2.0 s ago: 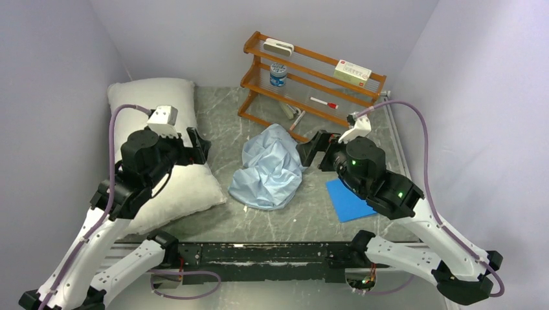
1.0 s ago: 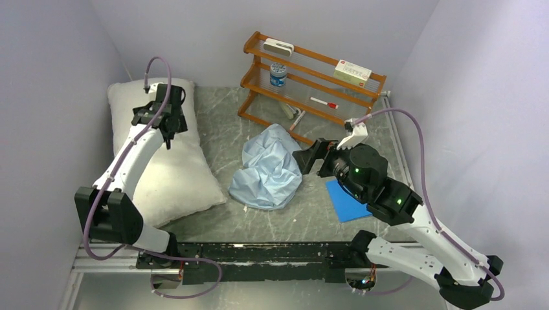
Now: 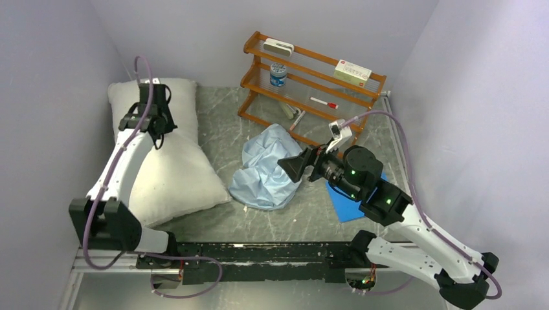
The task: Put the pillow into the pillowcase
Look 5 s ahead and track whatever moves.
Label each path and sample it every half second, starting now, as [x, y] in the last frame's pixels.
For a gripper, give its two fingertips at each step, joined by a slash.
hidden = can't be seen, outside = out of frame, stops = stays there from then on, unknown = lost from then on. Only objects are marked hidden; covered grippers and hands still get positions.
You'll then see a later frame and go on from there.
white pillow: [163, 155] [196, 157] [199, 189] [245, 198] [266, 202] [267, 203] [266, 202] [277, 181] [294, 142] [298, 141] [301, 142]
robot's left gripper: [166, 127]/[167, 127] [178, 112]/[179, 112] [202, 151]/[203, 151] [246, 161]/[246, 161] [256, 160]/[270, 161] [179, 132]/[204, 126] [164, 142]/[190, 135] [170, 151]/[192, 146] [192, 162]/[210, 158] [228, 184]/[244, 180] [245, 195]/[261, 191]
robot's right gripper: [279, 160]/[299, 153] [271, 138]/[290, 137] [271, 133]/[293, 138] [263, 134]/[285, 142] [267, 140]/[290, 142] [239, 150]/[263, 143] [232, 157]/[233, 156] [258, 134]/[259, 134] [300, 111]/[301, 111] [323, 105]/[323, 104] [322, 106]/[322, 106]

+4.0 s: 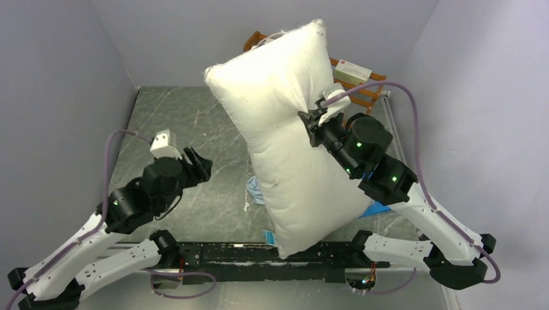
white pillow: [295, 140] [298, 141] [301, 142] [299, 145] [292, 150] [285, 155] [278, 161] [272, 168] stops
light blue pillowcase: [276, 169] [276, 169] [276, 169] [272, 167] [254, 160] [212, 148] [169, 136] [149, 126] [168, 126] [164, 128] [176, 133]
robot's left gripper: [194, 165]/[211, 160] [229, 185]/[245, 181] [246, 195]/[262, 191] [261, 190]/[262, 190] [221, 149]/[221, 148] [160, 105]/[161, 104] [105, 60]/[106, 60] [100, 52]/[100, 51] [122, 60]/[122, 59] [129, 62]/[130, 62] [134, 66]/[134, 66]
robot's right gripper: [301, 110]/[302, 110] [324, 105]/[324, 104] [321, 106]/[322, 106] [315, 108]/[316, 108] [302, 112]/[303, 112] [286, 114]/[286, 113] [267, 124]/[267, 123] [250, 134]/[261, 123] [238, 149]/[248, 127] [217, 168]/[226, 143] [227, 143]/[227, 143]

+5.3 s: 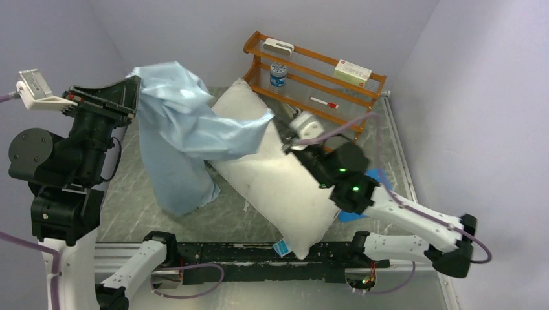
light blue pillowcase: [187, 139] [234, 180] [246, 183] [248, 177] [251, 171] [237, 159] [219, 158] [201, 157] [196, 161] [197, 168] [197, 174]
robot's left gripper: [134, 77]/[138, 74] [181, 114]/[198, 113] [220, 139]/[234, 147] [220, 150]/[239, 156] [233, 115]/[234, 116] [162, 52]/[163, 53] [146, 25]/[147, 24] [103, 84]/[103, 83] [94, 85]/[96, 83] [109, 100]/[128, 83] [172, 138]/[191, 128]
robot's right gripper: [270, 112]/[270, 112] [307, 123]/[307, 123] [323, 171]/[323, 171] [316, 169]/[316, 169] [325, 135]/[325, 135] [434, 83]/[434, 83] [331, 32]/[331, 32] [239, 63]/[239, 63] [211, 62]/[229, 50] [237, 100]/[259, 86] [234, 138]/[252, 119]

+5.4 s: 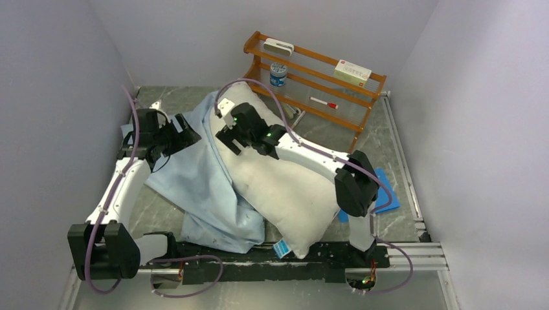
white pillow: [275, 169] [277, 166] [284, 162] [292, 158] [297, 155] [307, 153] [316, 152] [316, 153] [309, 156] [291, 166] [281, 173]
light blue pillowcase: [197, 174] [196, 169] [194, 159] [191, 149] [188, 148] [186, 148] [184, 147] [184, 147] [183, 143] stops
robot's left gripper: [182, 146]/[200, 137] [197, 150]/[213, 142] [199, 135]/[200, 134] [181, 94]/[181, 94] [164, 95]/[180, 87] [210, 145]/[228, 147] [228, 161]/[244, 166] [227, 148]/[227, 148] [208, 120]/[208, 120] [198, 111]/[198, 111] [200, 111]/[200, 112]
robot's right gripper: [232, 143]/[248, 124] [242, 133]/[242, 133] [258, 129]/[258, 129] [285, 122]/[285, 122] [297, 125]/[298, 125] [313, 122]/[314, 122] [321, 122]/[321, 122] [320, 123]/[320, 123] [309, 130]/[309, 130] [284, 144]/[284, 144] [270, 158]/[270, 158]

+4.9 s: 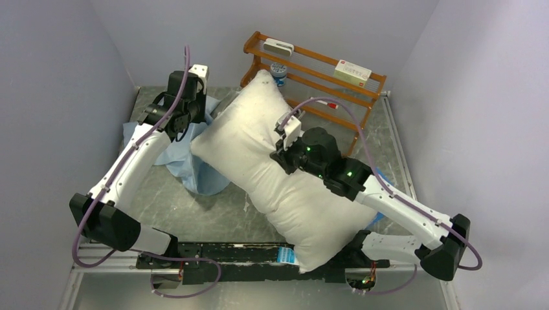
white pillow: [282, 172] [273, 184] [266, 198] [264, 200] [265, 199] [265, 198] [272, 194] [278, 189] [283, 185] stops
robot's left gripper: [200, 112]/[200, 112] [200, 102]/[200, 102] [200, 108]/[200, 108] [200, 111]/[200, 111] [201, 116]/[201, 116] [208, 115]/[208, 116] [208, 127]/[209, 127] [205, 126]/[206, 126] [182, 137]/[187, 136] [195, 166]/[201, 163] [205, 167]/[214, 161]
robot's right gripper: [272, 155]/[272, 155] [262, 168]/[262, 168] [251, 196]/[251, 195] [246, 197]/[246, 197] [253, 178]/[253, 178] [247, 187]/[247, 187] [260, 152]/[260, 152] [269, 145]/[270, 145] stops

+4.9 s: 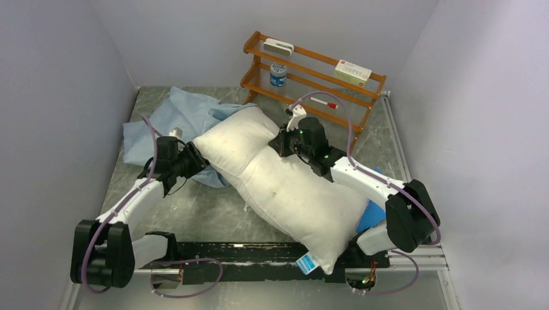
robot's left gripper: [204, 167]/[212, 162] [210, 163]/[211, 163] [193, 157]/[193, 157] [194, 161]/[195, 160] [218, 170]/[218, 170] [201, 143]/[217, 144] [194, 133]/[212, 134] [206, 132]/[208, 133] [225, 122]/[226, 122] [228, 140]/[236, 141] [224, 104]/[243, 107]
robot's right gripper: [271, 142]/[271, 142] [272, 142]/[272, 142] [269, 141]/[269, 141] [259, 150]/[259, 150] [256, 148]/[256, 147] [251, 154]/[251, 153] [249, 154]/[249, 154] [246, 157]/[246, 156] [241, 155]/[241, 155] [235, 153]/[251, 146] [266, 134]/[285, 128]

